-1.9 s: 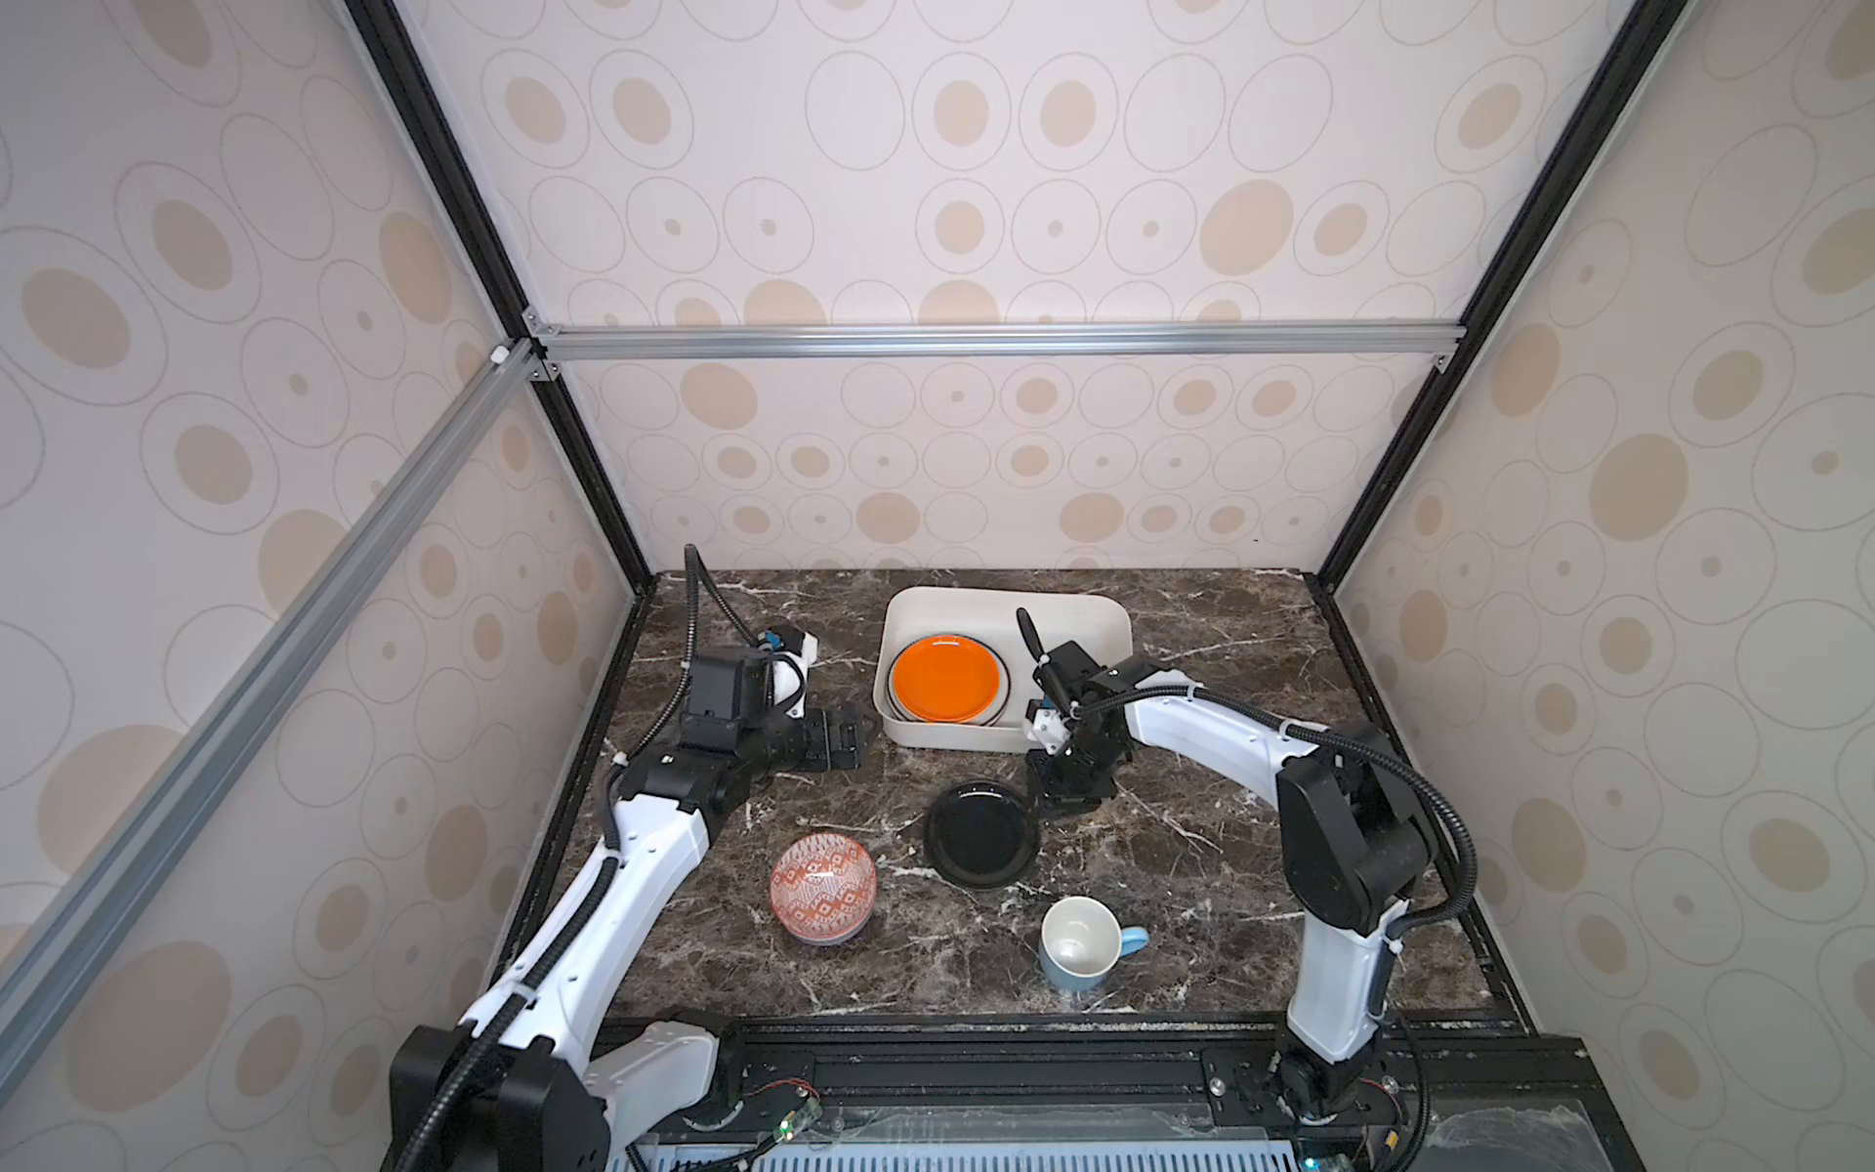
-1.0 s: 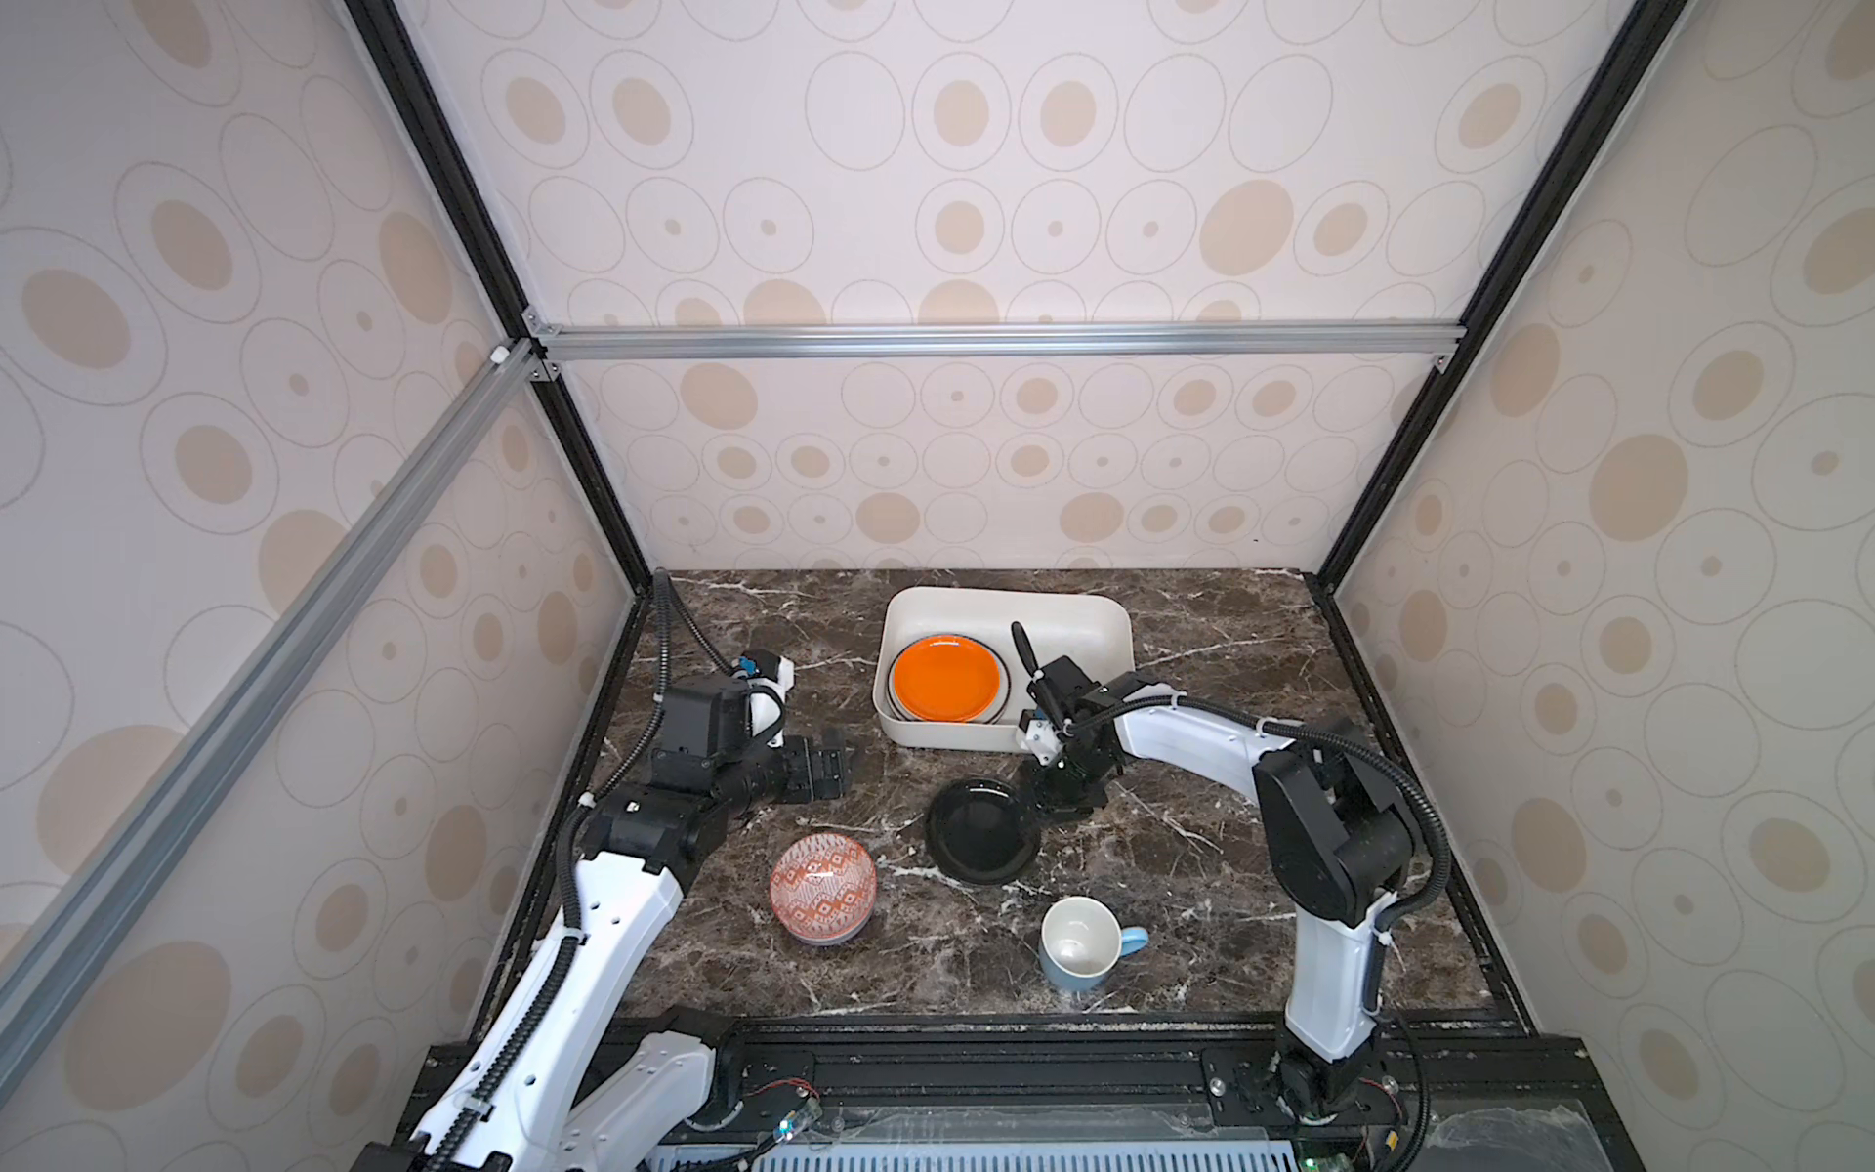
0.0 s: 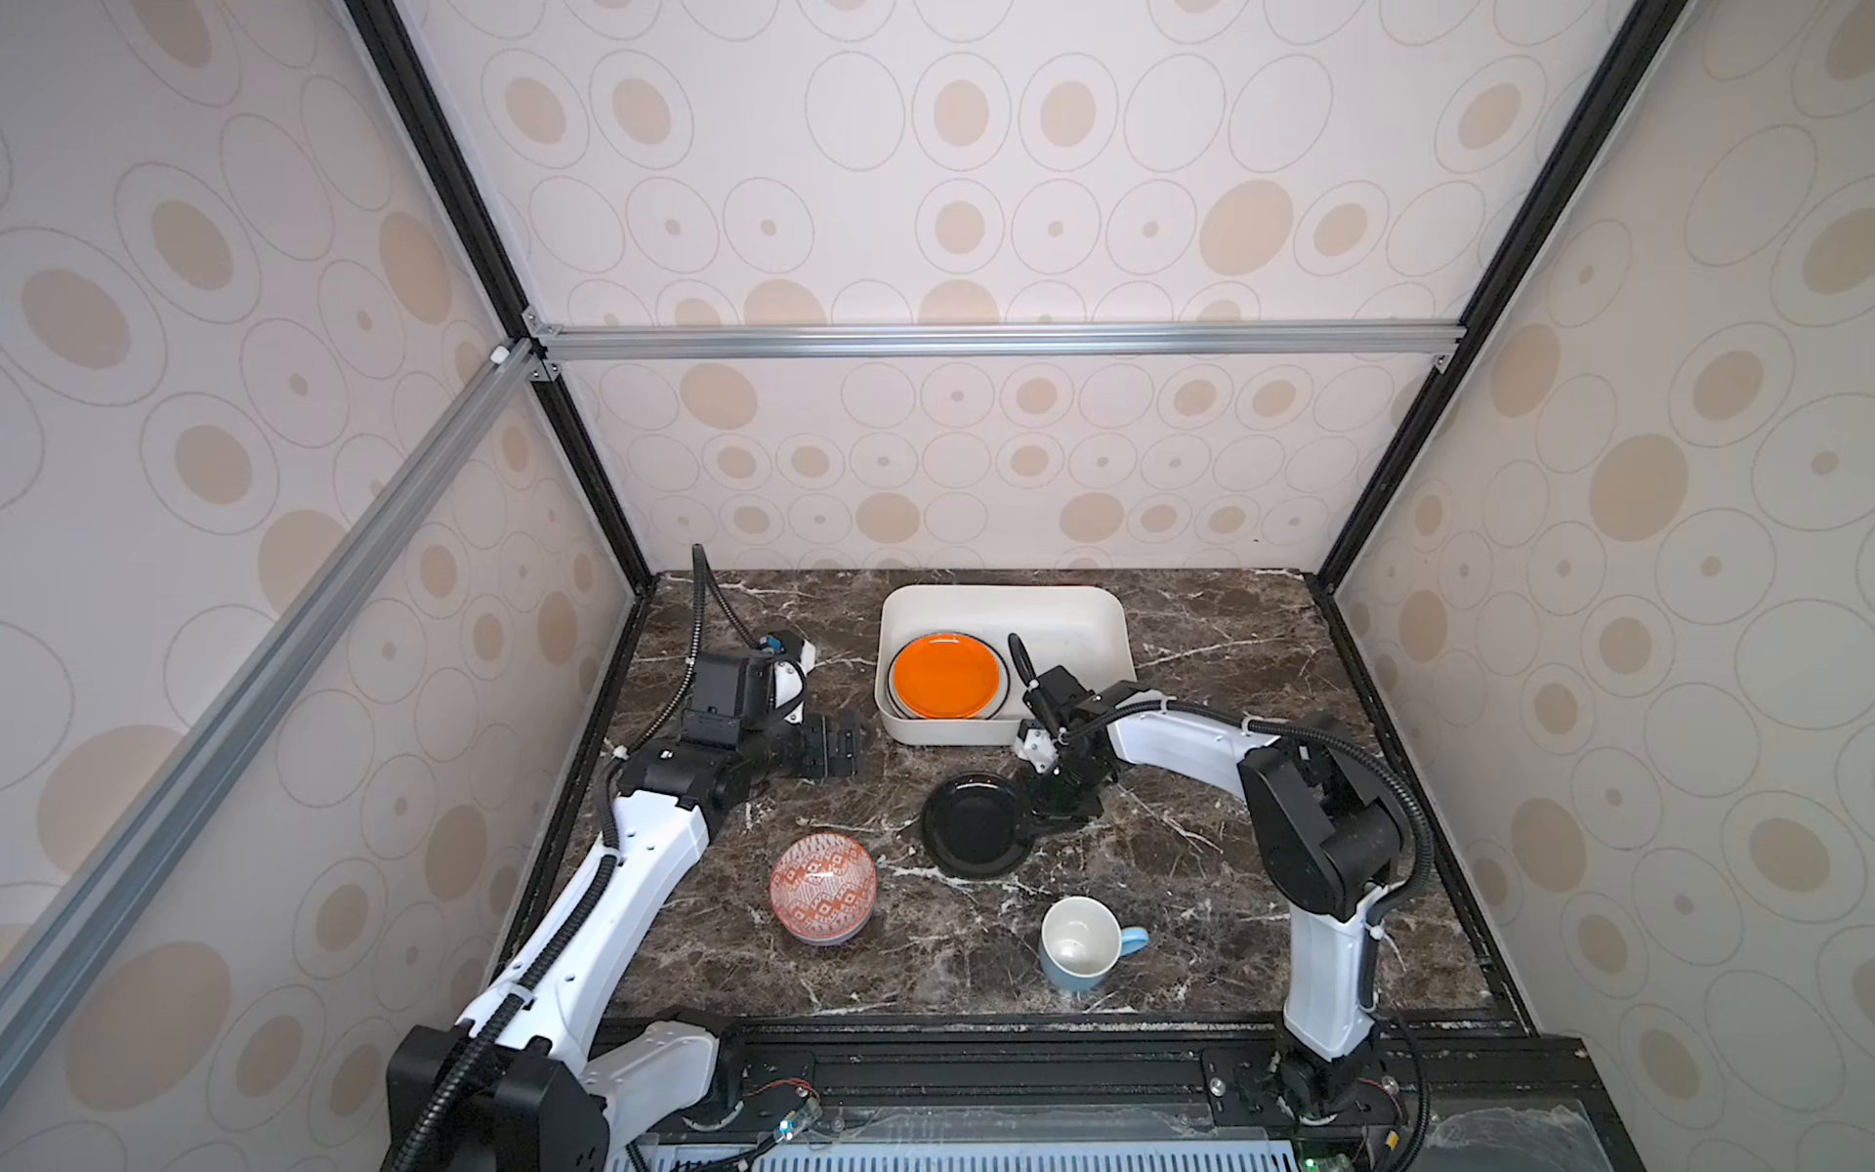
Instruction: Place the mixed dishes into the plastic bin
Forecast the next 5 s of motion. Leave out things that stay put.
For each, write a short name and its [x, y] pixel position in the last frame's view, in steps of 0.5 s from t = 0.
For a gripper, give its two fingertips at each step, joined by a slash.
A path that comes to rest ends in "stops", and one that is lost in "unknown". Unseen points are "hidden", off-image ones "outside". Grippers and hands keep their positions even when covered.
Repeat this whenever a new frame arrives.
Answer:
black plate: [976, 826] [967, 834] [965, 801] [952, 699] [942, 668] stops
robot's left gripper: [802, 733]/[873, 733] [806, 727]/[876, 728] [810, 689]/[880, 691] [802, 628]/[875, 629] [797, 594]/[871, 595] [790, 597]/[863, 597] [790, 615]/[863, 616] [776, 642]/[852, 643] [751, 756]/[829, 748] [742, 831]/[813, 813] [756, 877]/[810, 858]
robot's right gripper: [1018, 834]/[1038, 834] [1018, 832]/[1022, 832] [1014, 793]/[1017, 793] [1008, 681]/[1010, 682] [982, 665]/[985, 665] [991, 664]/[997, 666] [990, 666]/[1007, 671] [971, 684]/[993, 687] [936, 749]/[963, 742] [919, 837]/[947, 827] [929, 805]/[957, 795]

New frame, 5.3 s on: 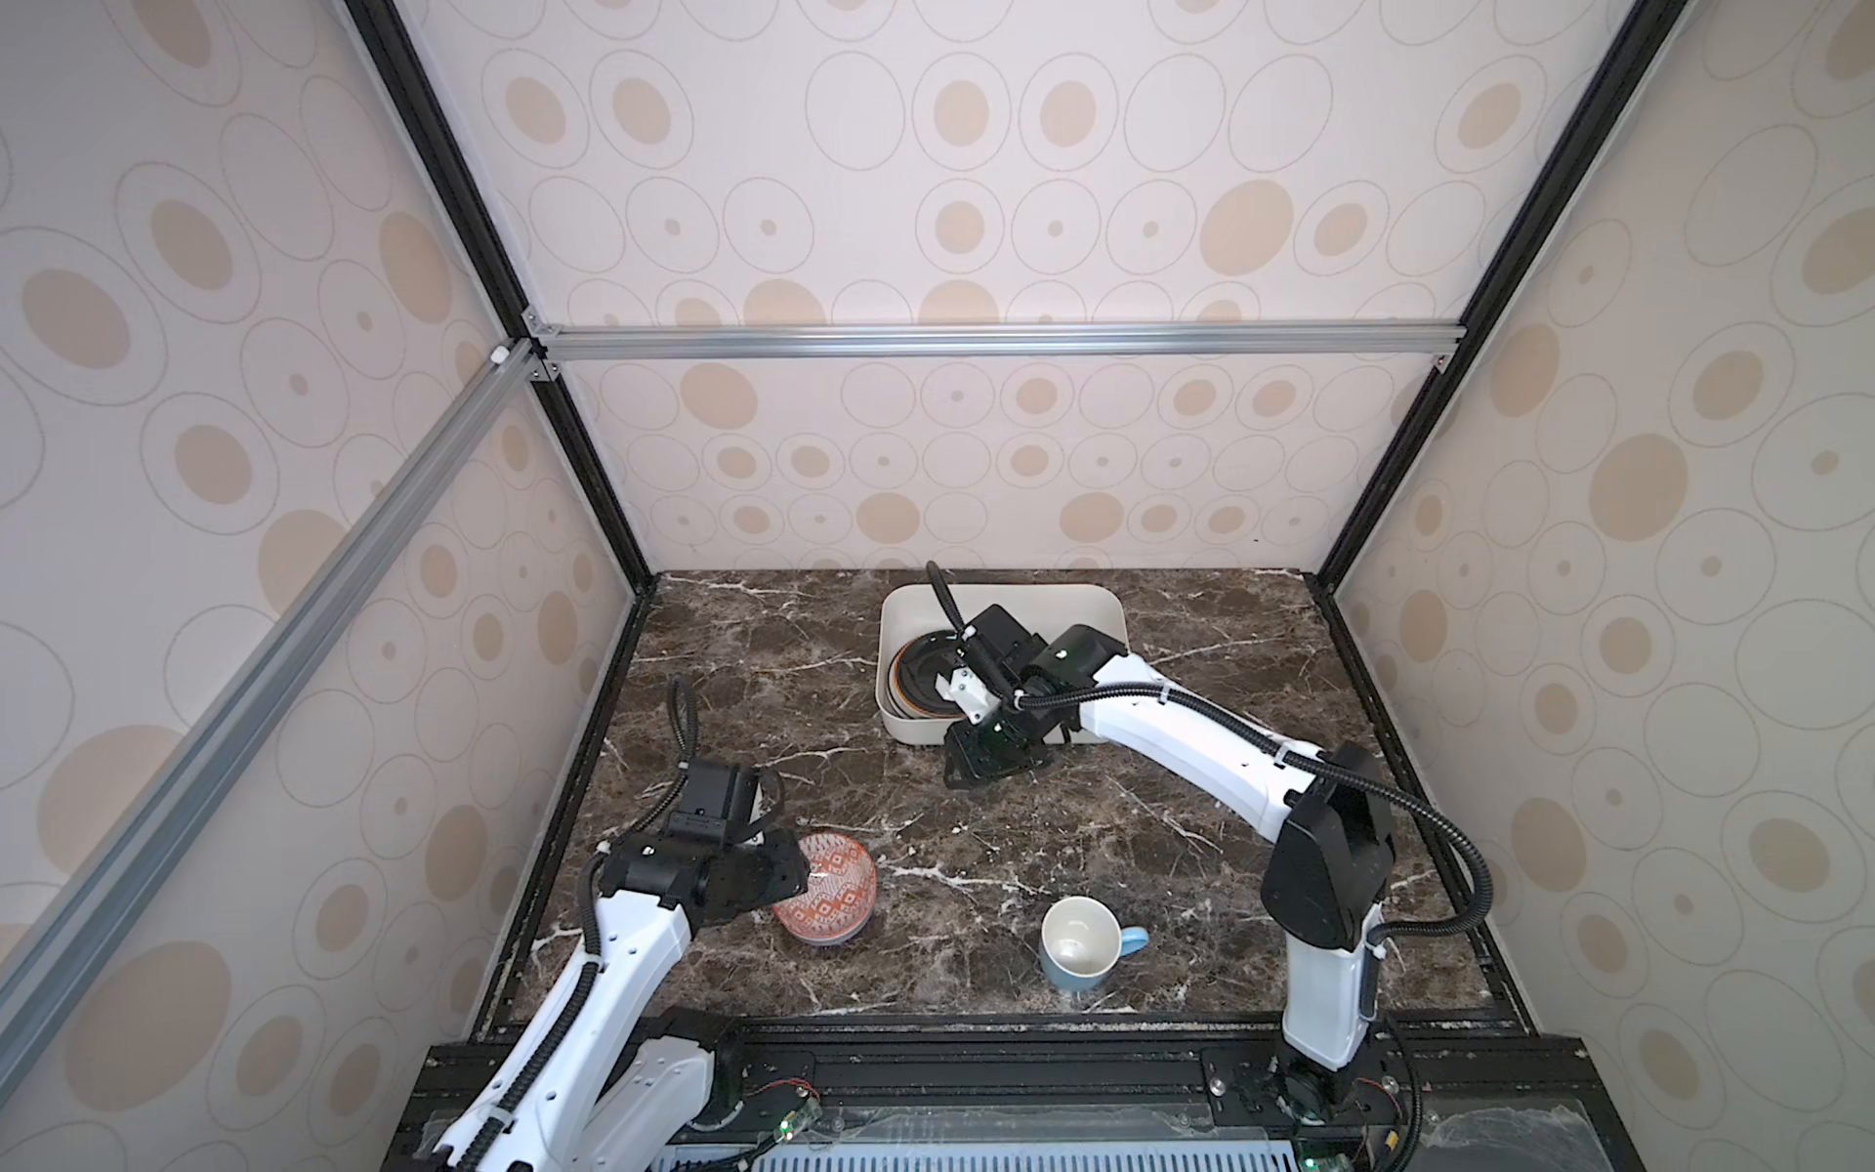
red patterned bowl: [823, 885] [831, 883] [848, 869] [891, 825] [915, 806] [925, 801] [922, 803] [919, 804] [934, 771] [986, 692] [1032, 636]
lavender bowl: [823, 897] [831, 895] [848, 880] [891, 837] [915, 820] stops
robot's left gripper: [764, 883]/[805, 868] [777, 877]/[802, 866] [802, 866]/[824, 858] [842, 816]/[860, 811] [884, 785]/[904, 780] [866, 762]/[903, 755] [776, 735]/[848, 716] [769, 732]/[840, 714] [765, 735]/[834, 716] [762, 696]/[832, 676] [787, 675]/[849, 652]
robot's right gripper: [949, 784]/[977, 775] [968, 782]/[996, 775] [992, 780]/[1020, 774] [1002, 780]/[1030, 774] [981, 791]/[1008, 787] [954, 792]/[982, 786] [953, 797]/[969, 793] [958, 791]/[960, 790] [946, 765]/[948, 764] [994, 692]/[996, 692] [1074, 639]/[1076, 640]

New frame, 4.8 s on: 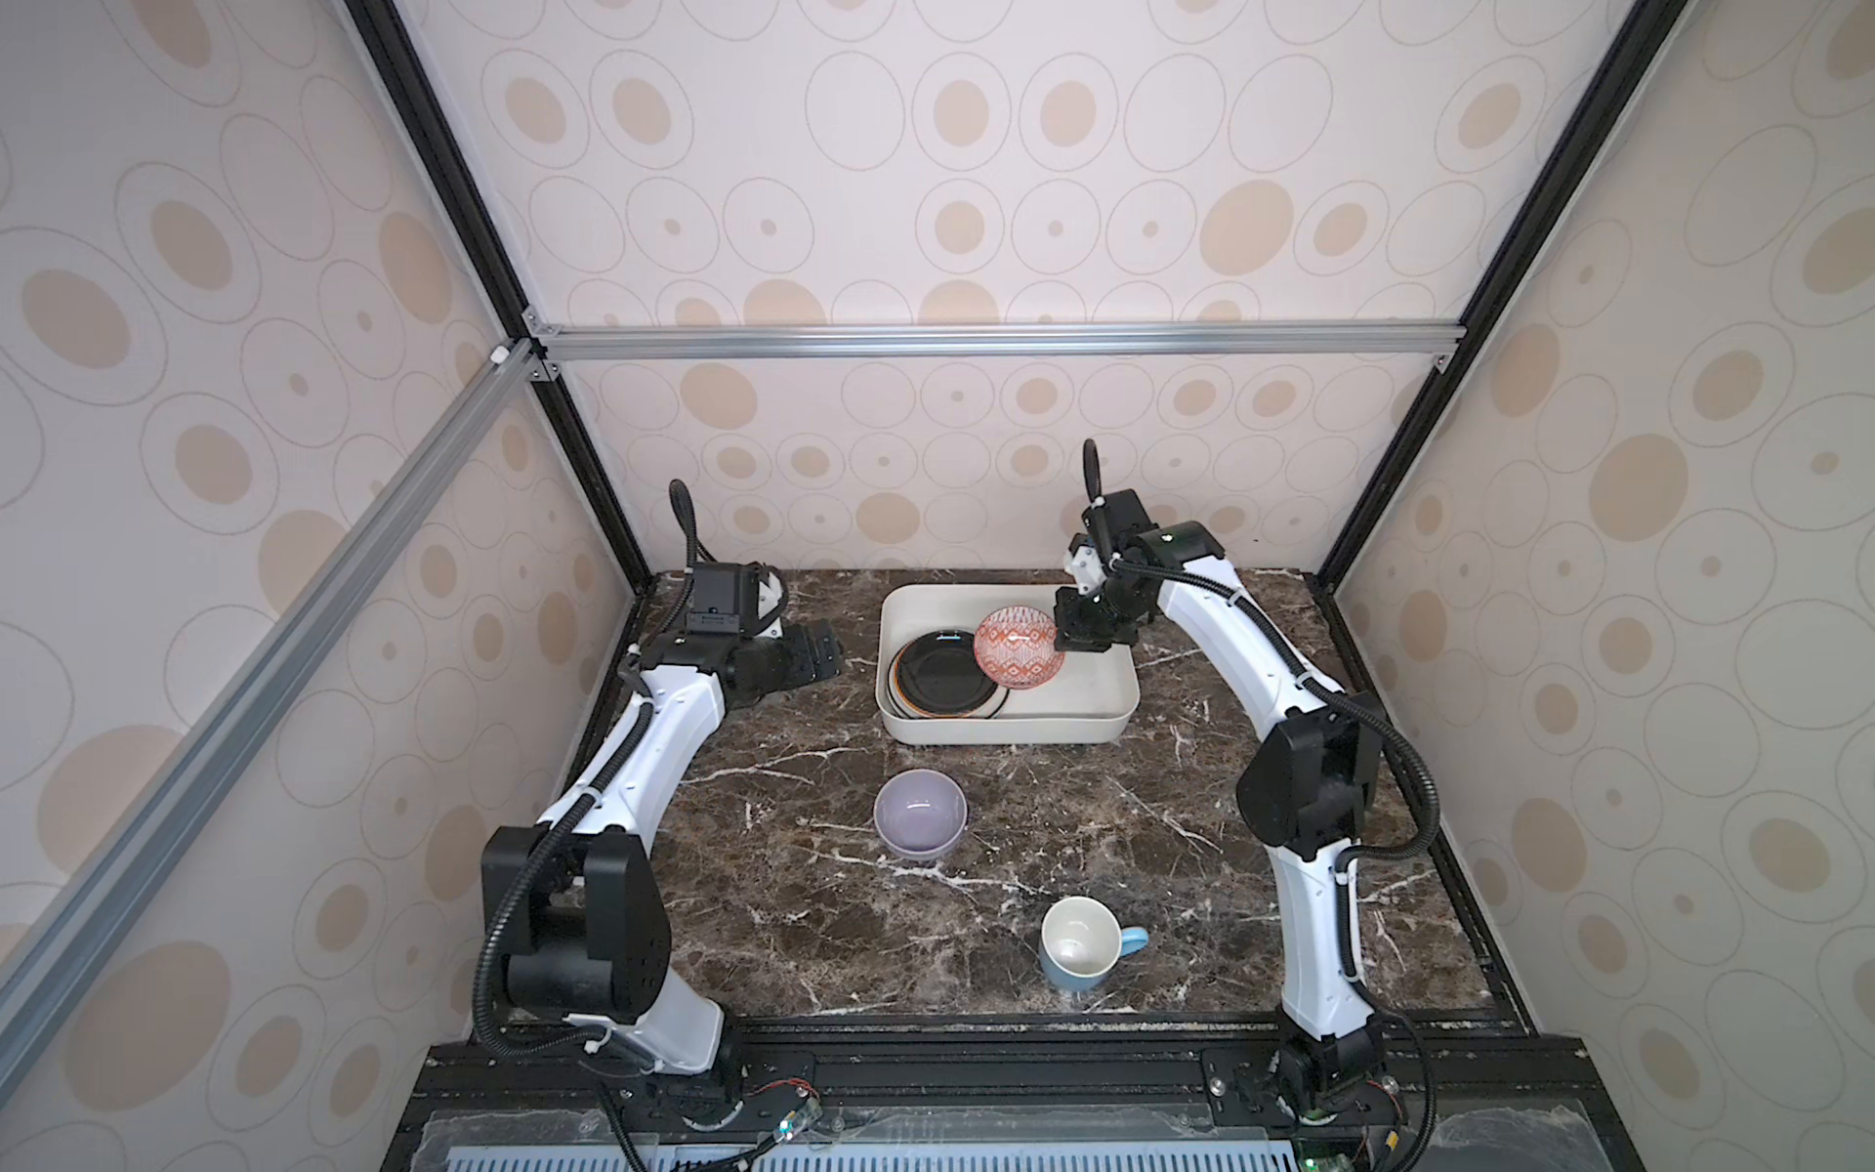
red patterned bowl: [1017, 645] [1054, 624] [1071, 621] stops
lavender bowl: [920, 815] [920, 815] [920, 815] [920, 815] [920, 815] [922, 816] [926, 808] [950, 749] [1054, 659] [1080, 621] [1076, 619]
robot's left gripper: [775, 672]/[841, 651] [790, 645]/[852, 622] [791, 642]/[853, 618] [791, 682]/[854, 659] [760, 728]/[831, 713] [745, 778]/[819, 763] [746, 781]/[819, 762] [759, 720]/[829, 700] [802, 647]/[866, 628] [829, 612]/[892, 595] [836, 602]/[900, 586]
robot's right gripper: [1057, 647]/[1059, 647] [1091, 641]/[1093, 641] [1091, 626]/[1109, 633] [1064, 631]/[1088, 635] [947, 771]/[984, 763] [951, 800]/[979, 792] [958, 810]/[962, 809] [985, 738]/[989, 737] [1085, 666]/[1089, 666] [1117, 640]/[1121, 641] [1107, 629]/[1118, 633]

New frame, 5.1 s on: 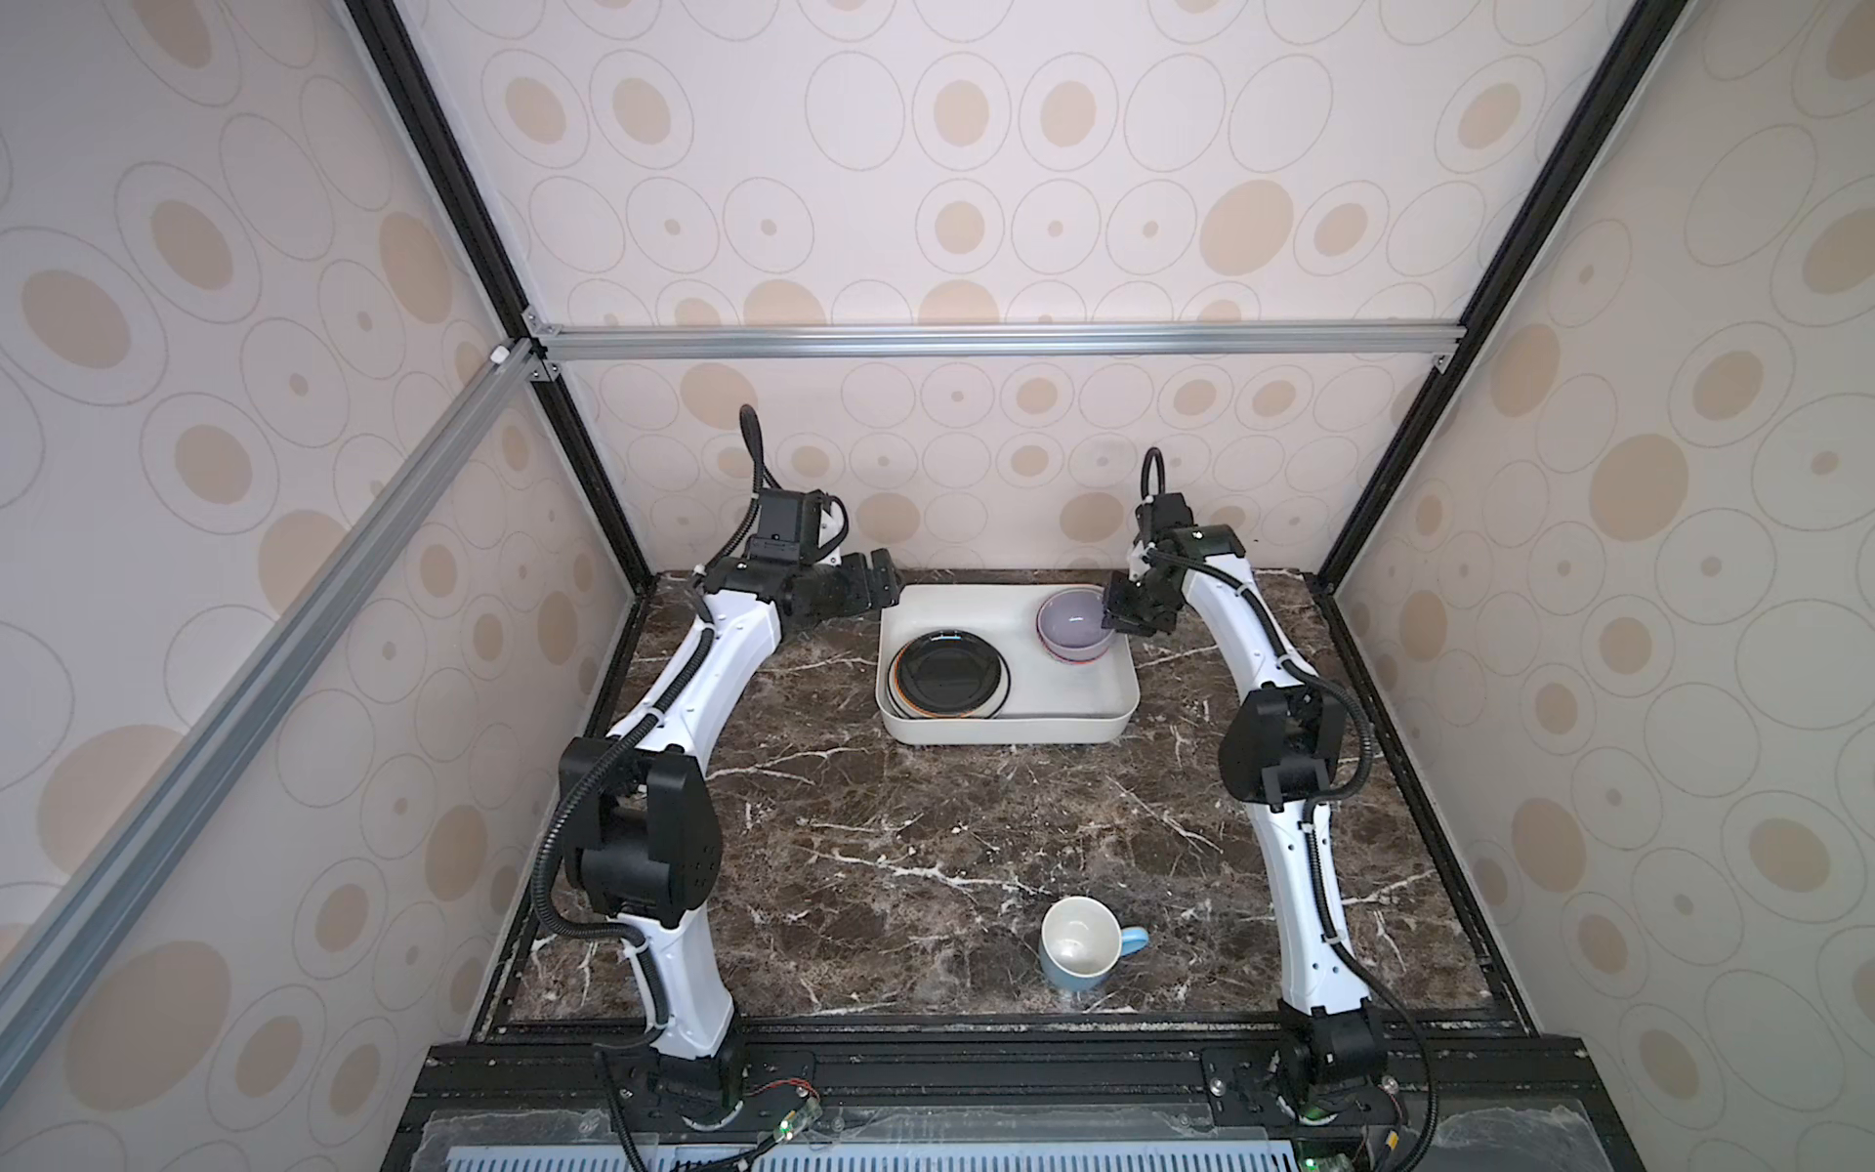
light blue mug: [1087, 946] [1087, 946] [1087, 946] [1087, 946] [1087, 946] [1087, 946] [1070, 935] [1069, 879] [1074, 796] [1079, 713] [1079, 679]
robot's left gripper: [839, 598]/[902, 582] [836, 597]/[900, 581] [831, 614]/[897, 601] [832, 680]/[896, 669] [818, 711]/[884, 703] [808, 716]/[876, 707] [803, 718]/[872, 707] [810, 703]/[878, 691] [821, 648]/[889, 637] [829, 607]/[896, 599] [826, 603]/[892, 595]
robot's right gripper: [1104, 623]/[1118, 628] [1104, 618]/[1110, 620] [1104, 623]/[1119, 628] [1066, 776]/[1097, 775] [1070, 864]/[1104, 859] [1079, 905]/[1112, 896] [1091, 923]/[1101, 921] [1077, 884]/[1082, 883] [1078, 713]/[1083, 712] [1099, 667]/[1103, 667] [1096, 673]/[1104, 673]

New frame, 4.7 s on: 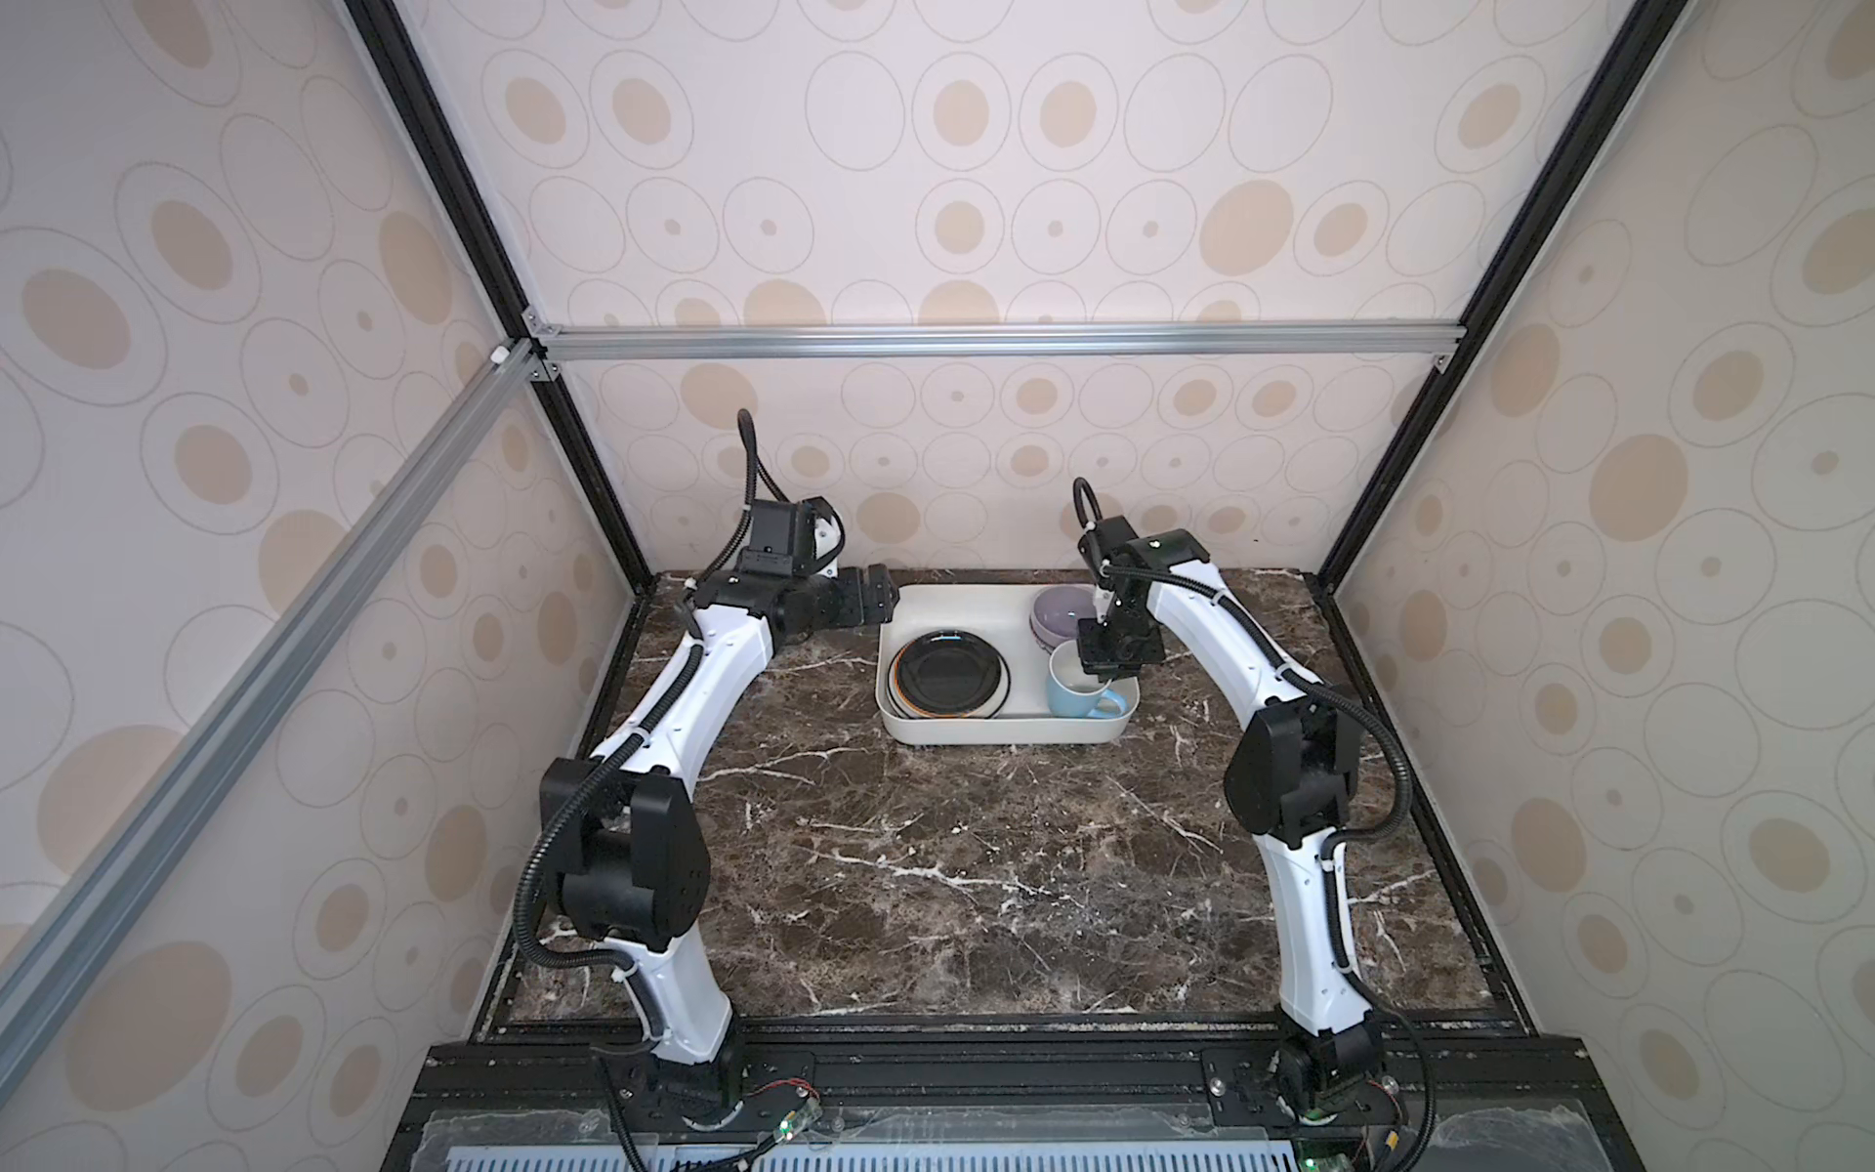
robot's left gripper: [827, 603]/[894, 594] [823, 603]/[889, 594] [779, 640]/[848, 628] [695, 718]/[770, 702] [673, 768]/[750, 752] [698, 746]/[773, 738] stops
robot's right gripper: [1103, 677]/[1108, 677] [1088, 668]/[1109, 668] [1075, 642]/[1143, 645] [1128, 710]/[1204, 712] [1160, 772]/[1236, 762] [1189, 756]/[1263, 757] [1188, 743]/[1257, 744] stops

